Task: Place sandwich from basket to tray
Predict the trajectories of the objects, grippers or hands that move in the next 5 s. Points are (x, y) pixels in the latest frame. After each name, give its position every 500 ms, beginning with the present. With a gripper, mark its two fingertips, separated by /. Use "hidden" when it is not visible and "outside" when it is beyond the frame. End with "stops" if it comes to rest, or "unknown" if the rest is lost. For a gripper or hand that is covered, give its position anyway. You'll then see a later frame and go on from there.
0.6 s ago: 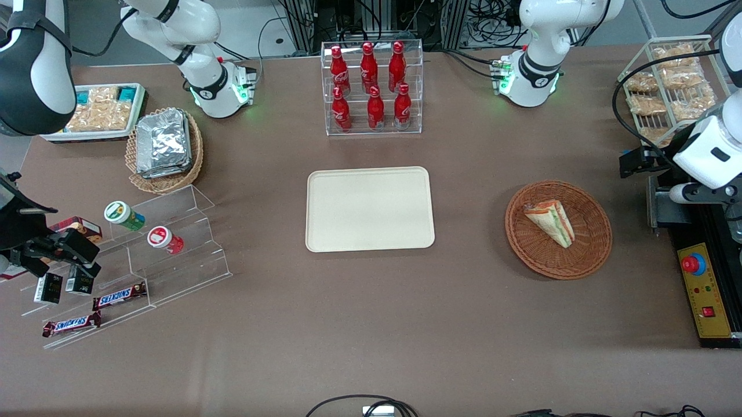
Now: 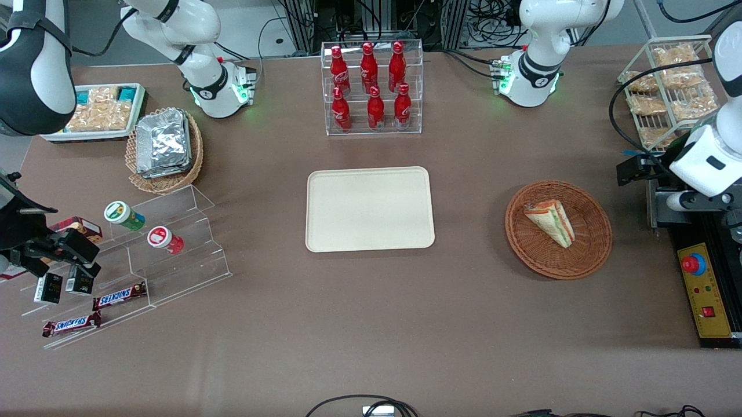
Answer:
wrapped triangular sandwich: (552, 221) (552, 221) (552, 221) (552, 221) (552, 221) (552, 221) (553, 223) (560, 221) (541, 216) (499, 210) (457, 204)
gripper: (621, 182)/(669, 181) (586, 208)/(626, 199) (558, 215)/(590, 200) (550, 217)/(578, 200) (540, 220)/(565, 204) (536, 225)/(559, 209) (541, 222)/(551, 215) (555, 215)/(560, 212) (538, 209)/(545, 207) (492, 198)/(500, 197) (449, 186)/(456, 186)

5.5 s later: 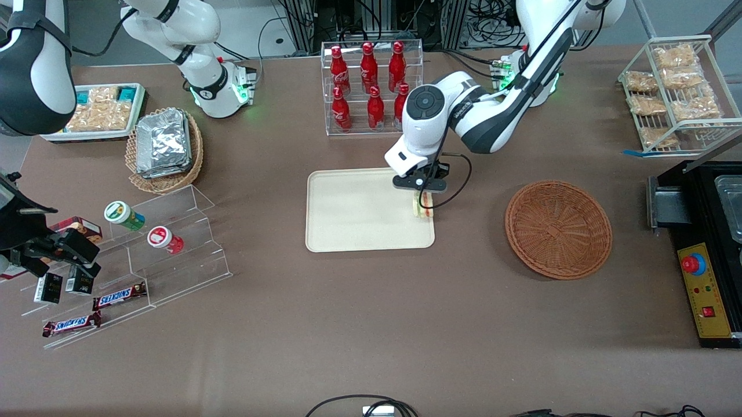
wrapped triangular sandwich: (424, 200) (408, 199) (408, 199) (408, 199) (406, 194) stops
gripper: (418, 182)/(425, 182) (406, 182)/(412, 183) (405, 184)/(411, 185) (402, 185)/(411, 186) (395, 189)/(415, 191) (409, 212)/(431, 210) (457, 238)/(481, 231) (498, 241)/(524, 231) (538, 233)/(567, 224) (594, 194)/(642, 186) (614, 168)/(665, 168)

